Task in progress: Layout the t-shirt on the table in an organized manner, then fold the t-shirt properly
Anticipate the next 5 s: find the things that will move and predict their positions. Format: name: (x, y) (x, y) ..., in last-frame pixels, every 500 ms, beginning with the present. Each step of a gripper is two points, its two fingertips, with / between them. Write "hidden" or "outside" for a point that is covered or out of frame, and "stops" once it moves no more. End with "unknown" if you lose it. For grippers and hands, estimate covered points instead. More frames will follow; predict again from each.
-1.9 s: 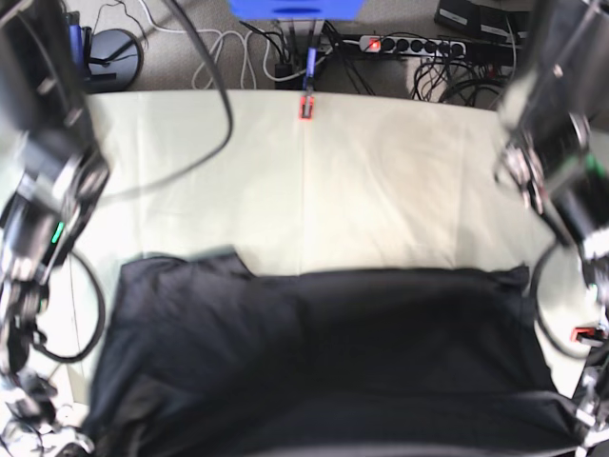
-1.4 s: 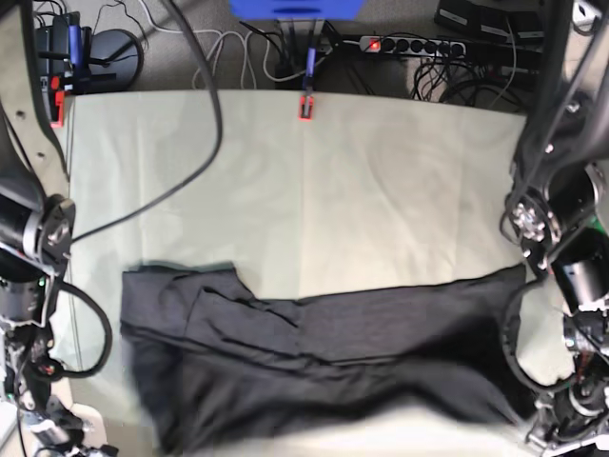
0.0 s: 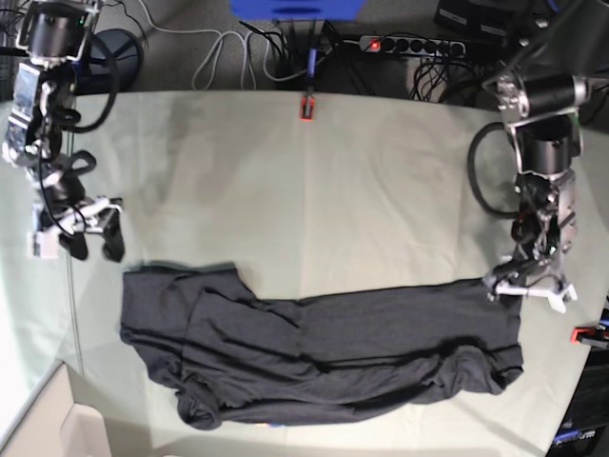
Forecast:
dark grey t-shirt: (306, 348) (306, 348) (306, 348) (308, 346) (310, 339) (313, 328) (310, 297) (313, 285) (304, 358) (288, 401) (269, 410)
robot's left gripper: (530, 273)/(501, 298) (515, 284)/(514, 284) (528, 288)/(527, 289) (523, 274)/(522, 274) (524, 268)/(523, 269) (538, 280)/(536, 281) (607, 295)/(606, 296) (606, 261)/(605, 262) (585, 400)/(584, 401) outside outside
robot's right gripper: (119, 259)/(89, 257) (118, 265)/(89, 261) (149, 293)/(123, 286) (144, 288)/(120, 277) (157, 283)/(155, 282) (134, 268)/(131, 268) (53, 251)/(51, 252) (47, 234)/(44, 234) (26, 373)/(23, 373) outside outside

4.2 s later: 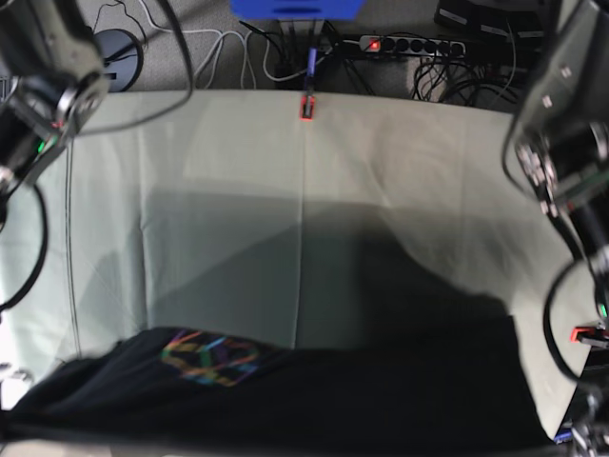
dark grey t-shirt: (300, 395) (281, 405) (262, 414) (280, 351) (298, 287) (309, 243) (309, 233) stops
robot's left gripper: outside outside outside (607, 299)/(607, 300) outside (583, 153)/(582, 154) (575, 139)/(574, 140) (570, 136)/(569, 137) (575, 128)/(565, 141) (562, 124)/(551, 136) (550, 116)/(530, 136)
robot's right gripper: outside outside outside outside (27, 176)/(24, 175) (47, 120)/(44, 119) (84, 99)/(79, 98) (89, 100)/(74, 97) (88, 100)/(74, 97) (90, 104)/(68, 98) (90, 105)/(68, 100)

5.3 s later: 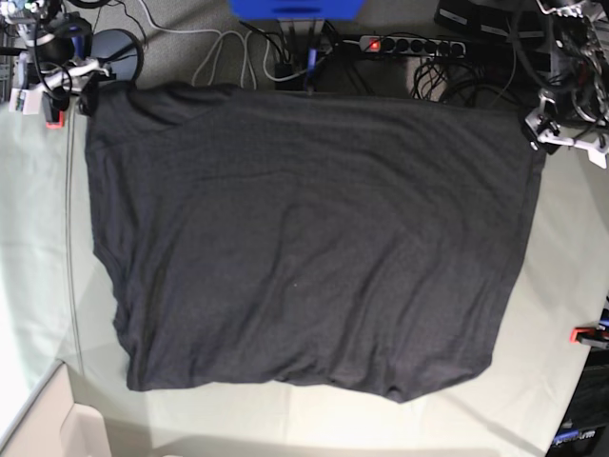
dark grey t-shirt: (306, 234) (306, 234) (306, 234) (306, 234) (306, 234) (306, 236) (305, 238) (303, 242) (301, 253) (300, 266) (299, 277)
robot's left gripper: (549, 115)/(529, 136) (548, 113)/(528, 133) (542, 121)/(536, 129) (541, 123)/(539, 125) (540, 137)/(538, 139) (542, 150)/(540, 152) (542, 150)/(540, 152) (555, 171)/(554, 172) (555, 173)/(554, 174) (561, 207)/(559, 209) (551, 225)/(550, 227)
robot's right gripper: (90, 110)/(67, 104) (90, 110)/(67, 104) (89, 114)/(66, 109) (93, 121)/(69, 115) (99, 122)/(77, 114) (125, 112)/(102, 107) (125, 107)/(123, 107) (97, 130)/(95, 130) (91, 167)/(89, 167) (87, 205)/(85, 205) (92, 215)/(91, 215)

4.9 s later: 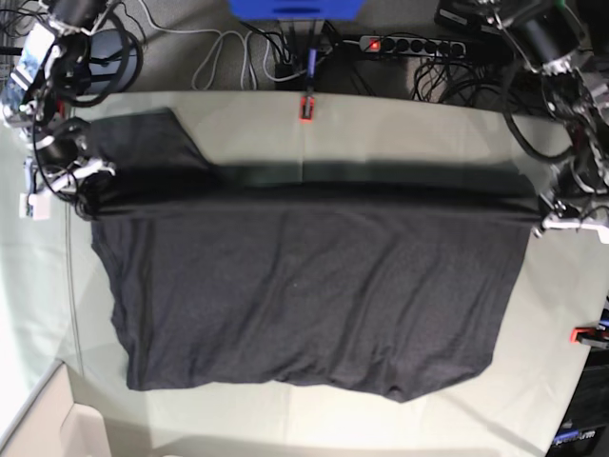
dark grey t-shirt: (299, 276) (300, 281) (301, 286) stops
robot's left gripper: (550, 216)/(548, 218) (545, 239)/(544, 241) (552, 245)/(538, 263) (556, 198)/(535, 224) (537, 202)/(513, 226) (535, 219)/(530, 224) (547, 224)/(546, 225) stops
robot's right gripper: (93, 208)/(91, 208) (89, 247)/(87, 247) (101, 251)/(85, 248) (90, 213)/(63, 208) (86, 192)/(60, 185) (86, 183)/(59, 177) (92, 190)/(66, 183) (88, 189)/(66, 181) (100, 181)/(85, 176) (85, 191)/(81, 190) (59, 234)/(55, 233)

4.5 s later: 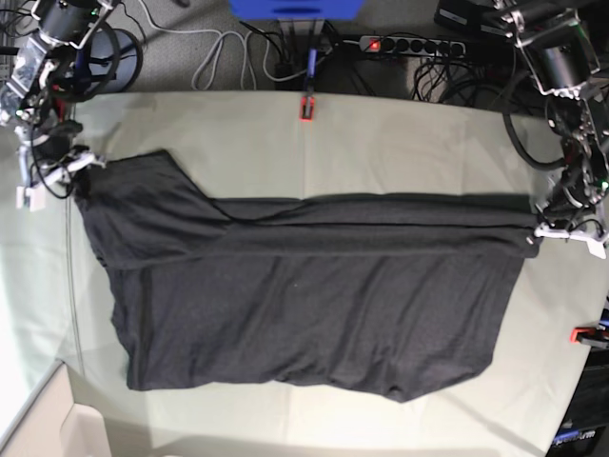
dark grey t-shirt: (301, 286) (304, 288) (307, 290) (308, 290) (308, 290) (309, 298) (309, 308) (309, 317) (305, 292) (301, 259) (302, 239)
robot's left gripper: (547, 226)/(546, 227) (547, 225)/(546, 226) (547, 224)/(546, 225) (547, 224)/(546, 225) (547, 224)/(546, 225) (547, 223)/(546, 224) (551, 221)/(550, 222) (572, 250)/(571, 251) (575, 257)/(574, 258) (565, 188)/(564, 189) (566, 149)/(565, 149)
robot's right gripper: (85, 191)/(81, 190) (59, 234)/(55, 233) (120, 313)/(116, 312) (145, 314)/(130, 312) (108, 238)/(87, 236) (107, 211)/(87, 207) (99, 203)/(96, 203) (51, 248)/(48, 248) (42, 242)/(39, 242) (57, 170)/(54, 170) (72, 126)/(69, 126)

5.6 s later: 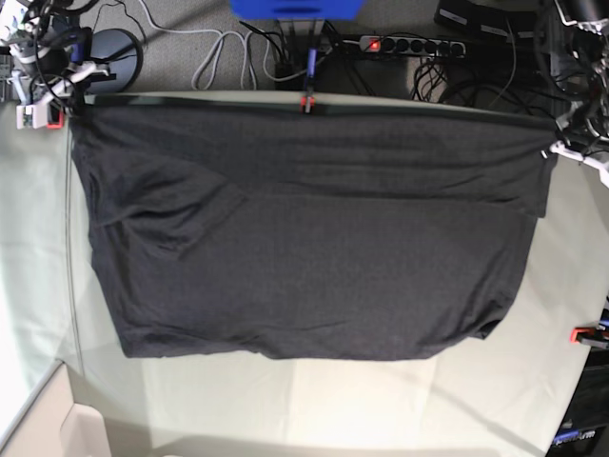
robot's left gripper: (565, 141)/(564, 141) (571, 128)/(562, 133) outside/(602, 252) (525, 338)/(495, 346) (506, 320)/(477, 327) (533, 297)/(505, 305) (522, 288)/(494, 295) (511, 291)/(503, 293) stops
robot's right gripper: (79, 110)/(77, 110) (90, 95)/(75, 96) (69, 106)/(54, 103) (57, 108)/(42, 104) (58, 110)/(43, 106) (26, 198)/(10, 194) (83, 264)/(67, 263) (103, 299)/(89, 295) (134, 278)/(120, 276) (108, 286)/(93, 283) (112, 279)/(97, 276)

